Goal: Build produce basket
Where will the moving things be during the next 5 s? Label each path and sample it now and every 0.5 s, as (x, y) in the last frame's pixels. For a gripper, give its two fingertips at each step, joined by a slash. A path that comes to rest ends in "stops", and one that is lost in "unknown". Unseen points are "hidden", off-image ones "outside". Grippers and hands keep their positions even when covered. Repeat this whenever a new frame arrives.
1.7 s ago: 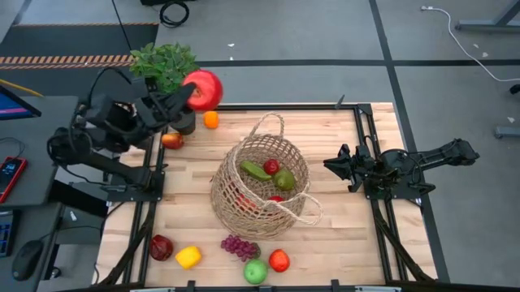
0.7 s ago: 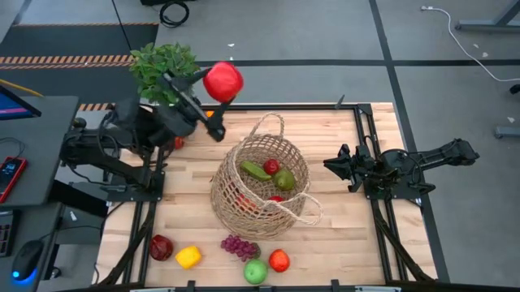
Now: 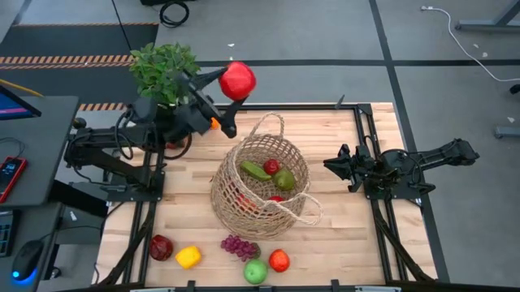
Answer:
bright red apple: (237, 81) (244, 84) (251, 87) (265, 104) (273, 123) (272, 145) (270, 166) (268, 182) (271, 187) (285, 193) (287, 195)
robot's left gripper: (228, 67)/(247, 91) (251, 84)/(247, 79) (255, 89)/(244, 75) (255, 95)/(258, 95) (289, 129)/(291, 125) (281, 166)/(292, 166) (263, 173)/(278, 177) (263, 176)/(277, 181) (265, 179)/(280, 185) (288, 154)/(298, 161) (256, 123)/(261, 138)

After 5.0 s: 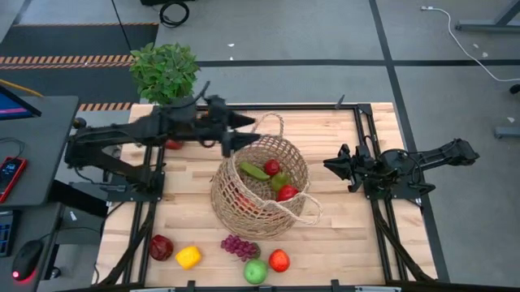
yellow bell pepper: (188, 257) (188, 257) (188, 257) (188, 257) (188, 257) (189, 257) (190, 256) (190, 255) (193, 252) (203, 236) (204, 199)
robot's left gripper: (256, 123)/(261, 138) (194, 143)/(211, 152) (193, 183)/(206, 197) (173, 250)/(173, 275) (175, 257)/(183, 280) (177, 254)/(189, 274) (179, 252)/(191, 270) (179, 251)/(190, 267) (183, 251)/(194, 264) (195, 235)/(206, 249) (198, 197)/(211, 211)

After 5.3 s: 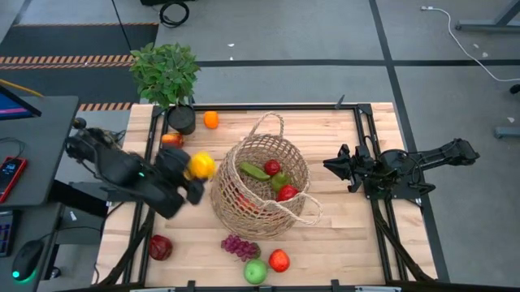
yellow bell pepper: (199, 166) (181, 126) (181, 118) (185, 115) (180, 118) (156, 112) (146, 105) (146, 105) (146, 81) (149, 82) (162, 82)
robot's left gripper: (194, 167)/(208, 178) (180, 129)/(192, 134) (183, 115)/(191, 123) (188, 109)/(197, 123) (196, 102)/(207, 128) (163, 84)/(176, 119) (150, 79)/(168, 115) (152, 80)/(168, 116) (172, 79)/(143, 90) (176, 83)/(143, 90) (183, 80)/(160, 92)

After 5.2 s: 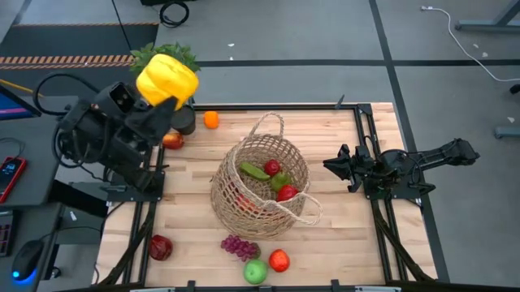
bright red apple: (287, 195) (287, 195) (287, 195) (287, 195) (287, 195) (286, 195) (286, 194) (286, 194) (284, 195) (279, 199) (276, 201)
yellow bell pepper: (167, 82) (209, 100) (266, 122) (279, 130) (284, 136) (281, 150) (278, 164) (280, 165) (270, 173) (264, 181) (260, 187)
robot's left gripper: (188, 78)/(174, 96) (220, 92)/(222, 115) (266, 118)/(275, 135) (281, 119)/(291, 139) (279, 125)/(286, 147) (287, 136)/(283, 155) (278, 154)/(269, 168) (279, 158)/(274, 175) (275, 161)/(271, 180) (271, 155)/(269, 178) (258, 125)/(266, 151)

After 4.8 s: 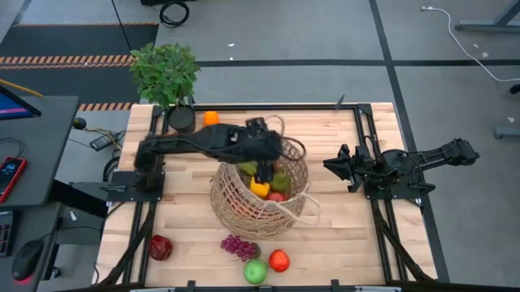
dark red apple: (161, 247) (161, 247) (161, 247) (161, 247) (161, 247) (161, 247) (161, 247) (161, 247) (162, 246) (167, 243) (182, 231)
robot's left gripper: (271, 137)/(276, 162) (239, 127)/(247, 154) (213, 164)/(219, 192) (187, 197)/(198, 219) (190, 226)/(198, 248) (180, 243)/(174, 270) (169, 249)/(161, 274) (161, 245)/(148, 267) (162, 239)/(149, 260) (166, 237)/(157, 258) (172, 234)/(169, 254)

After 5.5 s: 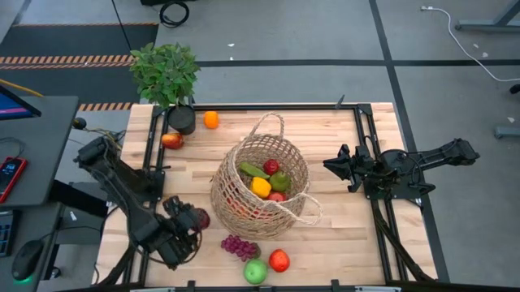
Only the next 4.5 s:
dark red apple: (197, 220) (205, 182) (198, 150) (193, 138) (196, 129) (201, 119) (206, 124) (210, 130) (202, 117) (193, 94)
robot's left gripper: (191, 213)/(199, 231) (202, 179)/(212, 193) (198, 151)/(198, 155) (193, 137)/(188, 142) (196, 128)/(201, 149) (192, 106)/(208, 130) (193, 98)/(205, 115) (205, 115)/(216, 143) (195, 112)/(187, 141) (197, 97)/(184, 100)

